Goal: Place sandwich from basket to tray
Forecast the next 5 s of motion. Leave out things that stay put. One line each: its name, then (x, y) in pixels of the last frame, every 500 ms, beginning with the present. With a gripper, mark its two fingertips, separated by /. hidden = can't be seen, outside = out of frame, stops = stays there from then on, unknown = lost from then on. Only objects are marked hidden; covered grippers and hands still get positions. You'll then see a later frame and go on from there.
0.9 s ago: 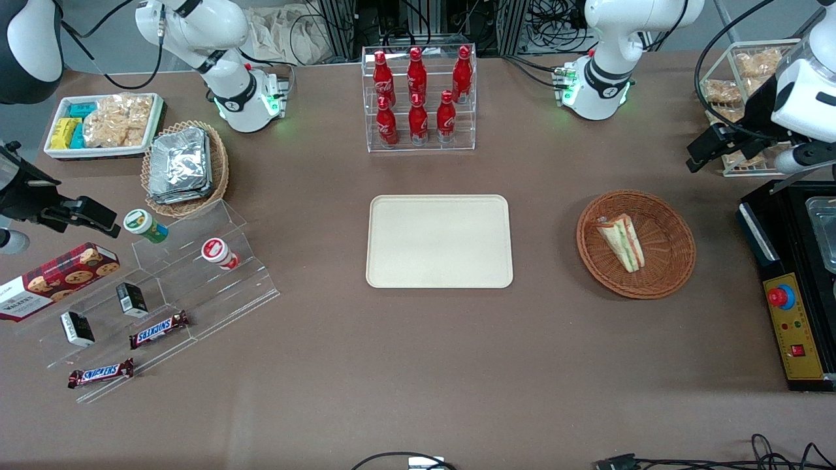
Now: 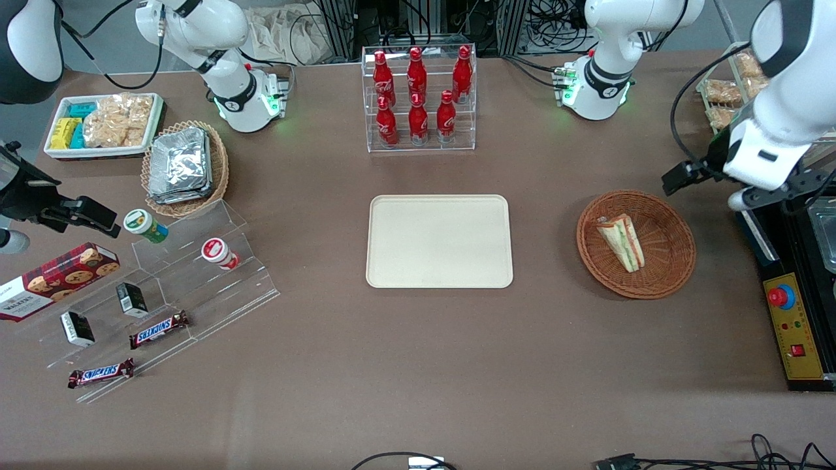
wrapped triangular sandwich: (622, 242) (622, 242) (622, 242) (621, 242) (624, 238) (641, 219) (682, 197) (596, 215) (530, 227) (501, 242) (491, 253)
gripper: (667, 192)/(711, 179) (638, 230)/(672, 216) (611, 252)/(641, 239) (604, 253)/(633, 240) (611, 249)/(623, 244) (638, 225)/(644, 222) (690, 197)/(698, 194) (595, 199)/(603, 200) (522, 200)/(530, 201) (487, 232)/(493, 232) (486, 247)/(492, 247)

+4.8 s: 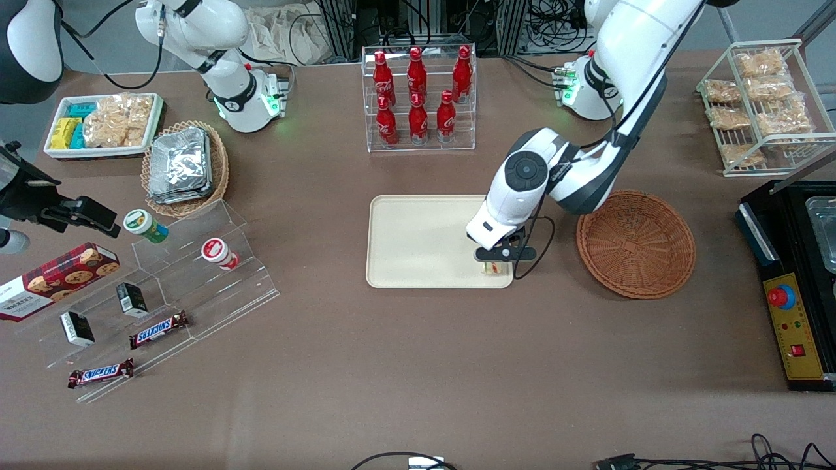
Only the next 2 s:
gripper: (485, 244)/(491, 244) (485, 249)/(491, 249) (483, 250)/(513, 249) (529, 227)/(575, 220) (676, 212)/(729, 203)

